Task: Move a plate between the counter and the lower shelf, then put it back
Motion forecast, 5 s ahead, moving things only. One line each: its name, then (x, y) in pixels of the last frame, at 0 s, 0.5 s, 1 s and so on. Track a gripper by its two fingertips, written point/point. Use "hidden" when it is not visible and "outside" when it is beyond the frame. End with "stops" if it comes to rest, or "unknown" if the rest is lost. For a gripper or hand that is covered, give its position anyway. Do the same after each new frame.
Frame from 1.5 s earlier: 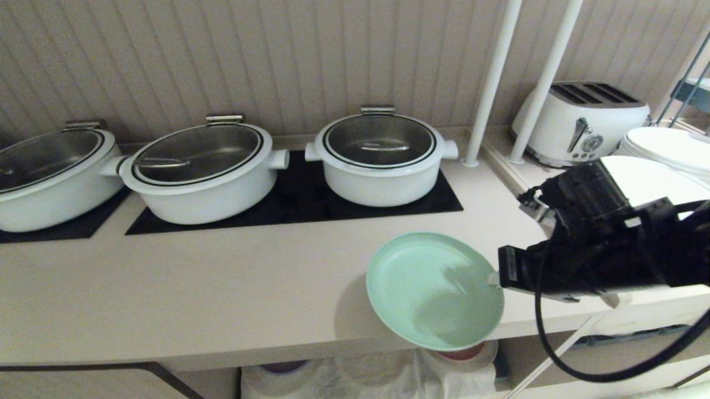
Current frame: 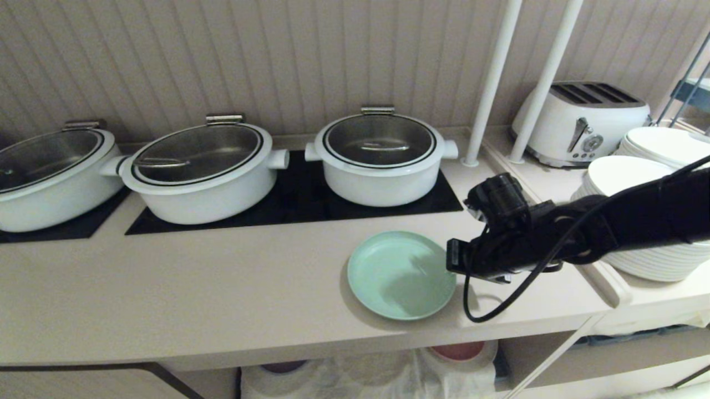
robot's right gripper: (448, 271)/(450, 271) (446, 266)/(447, 266) (445, 266)/(447, 266) (442, 263)/(444, 264) (432, 259)/(453, 265) (426, 254)/(462, 263) (430, 254)/(473, 265) (452, 257)/(477, 264) (494, 262)/(496, 262) (565, 276)/(568, 276) (678, 338)/(681, 338)

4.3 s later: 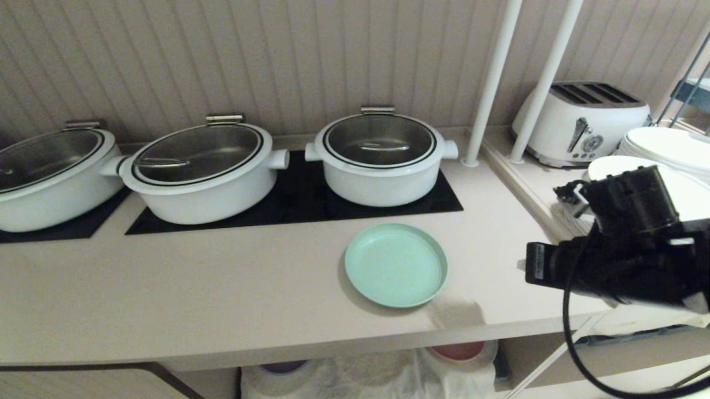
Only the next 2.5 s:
robot's right gripper: (520, 267)/(522, 267) (636, 302)/(639, 302) outside outside outside outside

